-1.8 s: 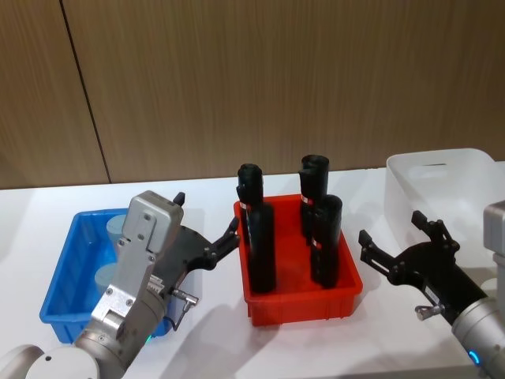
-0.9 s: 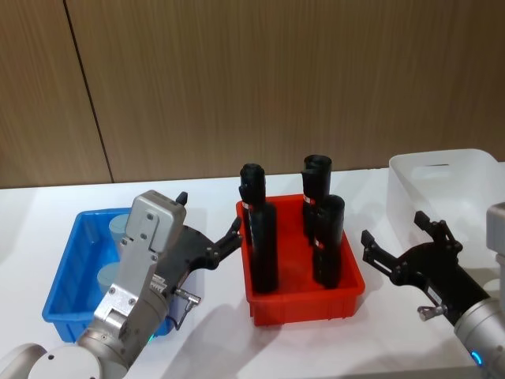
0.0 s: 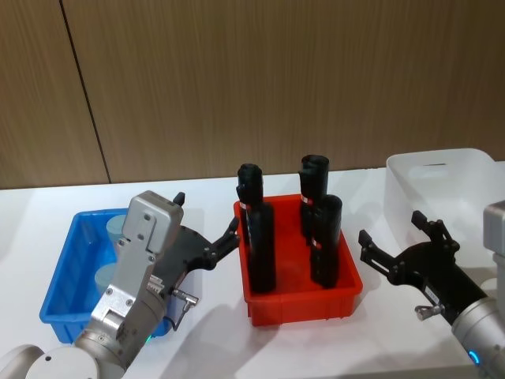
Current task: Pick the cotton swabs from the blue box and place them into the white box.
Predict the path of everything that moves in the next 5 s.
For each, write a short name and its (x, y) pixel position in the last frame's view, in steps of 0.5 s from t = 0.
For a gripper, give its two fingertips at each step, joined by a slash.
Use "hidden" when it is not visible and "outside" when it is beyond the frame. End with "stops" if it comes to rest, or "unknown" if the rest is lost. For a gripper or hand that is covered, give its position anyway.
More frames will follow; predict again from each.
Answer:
robot's left gripper: (182, 201)/(233, 225) (182, 201)/(233, 225) (182, 201)/(233, 225) (163, 203)/(213, 223) (140, 199)/(188, 213) (132, 204)/(179, 212) (128, 214)/(174, 218) (117, 229)/(165, 229) (102, 247)/(152, 245) (89, 264)/(139, 261) (94, 272)/(143, 270)

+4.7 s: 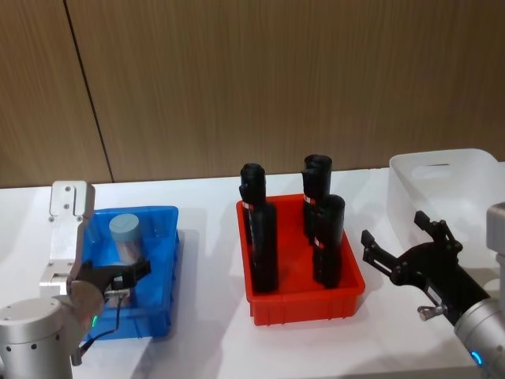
cotton swab jar with blue lid: (114, 287) (118, 287) (122, 286) (126, 281) (128, 263) (140, 231) (176, 196) (222, 180) (263, 175) (287, 175) (299, 175)
robot's left gripper: (89, 270)/(139, 267) (96, 273)/(144, 271) (99, 274)/(145, 273) (111, 277)/(142, 276) (106, 269)/(138, 269) (121, 214)/(154, 219) (161, 177)/(193, 186) (209, 160)/(239, 171) (250, 153)/(278, 165) (278, 152)/(304, 165) (287, 152)/(313, 165)

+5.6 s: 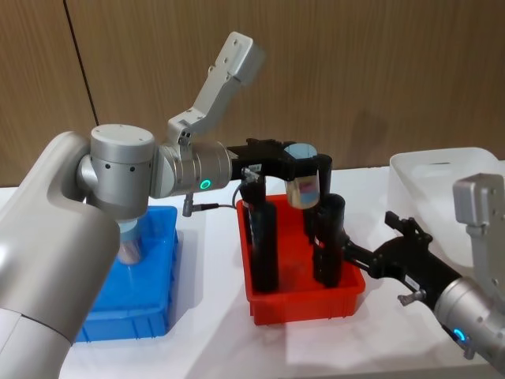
cotton swab jar with blue lid: (301, 175) (300, 175) (299, 175) (299, 175) (302, 175) (302, 175) (300, 174) (301, 175) (304, 175) (316, 174) (334, 168)
robot's right gripper: (338, 234)/(384, 215) (321, 225)/(365, 206) (301, 212)/(344, 194) (286, 206)/(328, 188) (284, 200)/(326, 182) (284, 192)/(325, 175) (284, 187)/(311, 175) (283, 185)/(310, 173) (283, 182)/(310, 171) (294, 181)/(321, 170) (314, 174)/(342, 165)

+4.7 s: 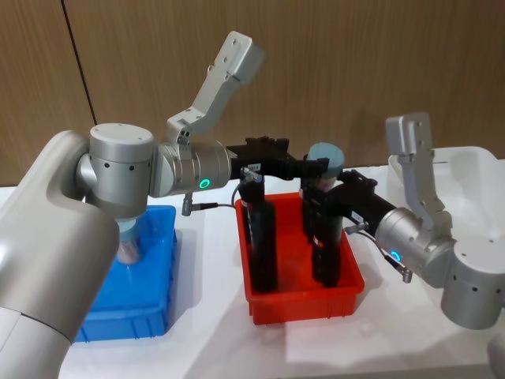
cotton swab jar with blue lid: (324, 174) (341, 164) (359, 155) (395, 148) (435, 162) (442, 182) (449, 202) (450, 208) stops
robot's left gripper: (284, 148)/(321, 168) (284, 149)/(321, 168) (284, 148)/(321, 168) (284, 148)/(321, 168) (284, 149)/(321, 168) (284, 149)/(321, 168) (284, 149)/(321, 168) (282, 150)/(319, 170) (258, 161)/(297, 183) (232, 173)/(274, 197) (210, 185)/(255, 209)
robot's right gripper: (302, 179)/(330, 169) (320, 170)/(348, 162) (339, 160)/(367, 153) (376, 152)/(405, 147) (415, 165)/(445, 161) (436, 180)/(478, 177) (441, 178)/(489, 175) (442, 177)/(489, 174) (428, 186)/(476, 180) (407, 200)/(456, 190) (384, 217)/(434, 202)

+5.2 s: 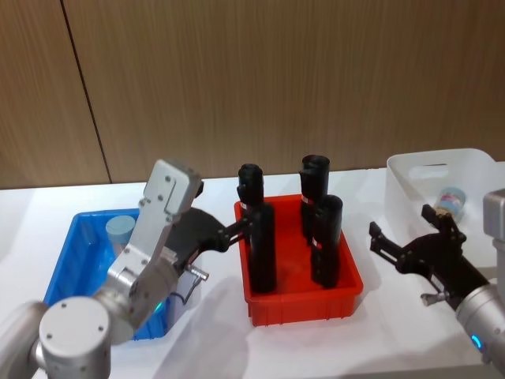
black garbage bag roll: (326, 241) (326, 241) (326, 241) (326, 241) (326, 241) (326, 241) (326, 241) (326, 241) (326, 241) (324, 239) (324, 223)
robot's left gripper: (202, 190)/(249, 214) (183, 201)/(234, 224) stops
robot's right gripper: (374, 224)/(424, 208) (362, 233)/(413, 215) (363, 233)/(414, 215) (364, 234)/(414, 215) (356, 243)/(402, 223) (344, 241)/(383, 221) (331, 231)/(367, 212) (319, 225)/(354, 206) (309, 220)/(339, 204) (306, 215)/(324, 205) (307, 196)/(323, 188)

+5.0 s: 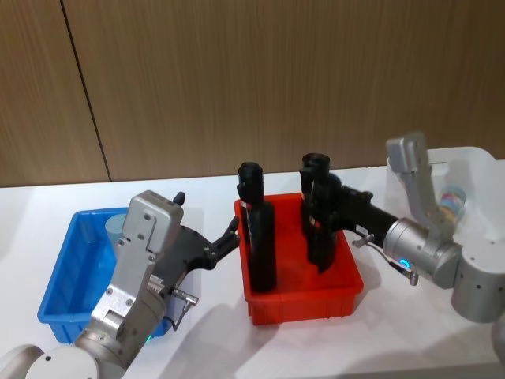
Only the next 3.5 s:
black garbage bag roll: (324, 223) (352, 183) (389, 156) (418, 143) (447, 153) (477, 174) (488, 188) (464, 220)
robot's right gripper: (307, 196)/(323, 188) (333, 153)/(350, 145) (377, 123)/(396, 116) (399, 108)/(419, 102) (427, 121)/(448, 115) (460, 143)/(480, 138) (473, 158)/(495, 153) (470, 165)/outside

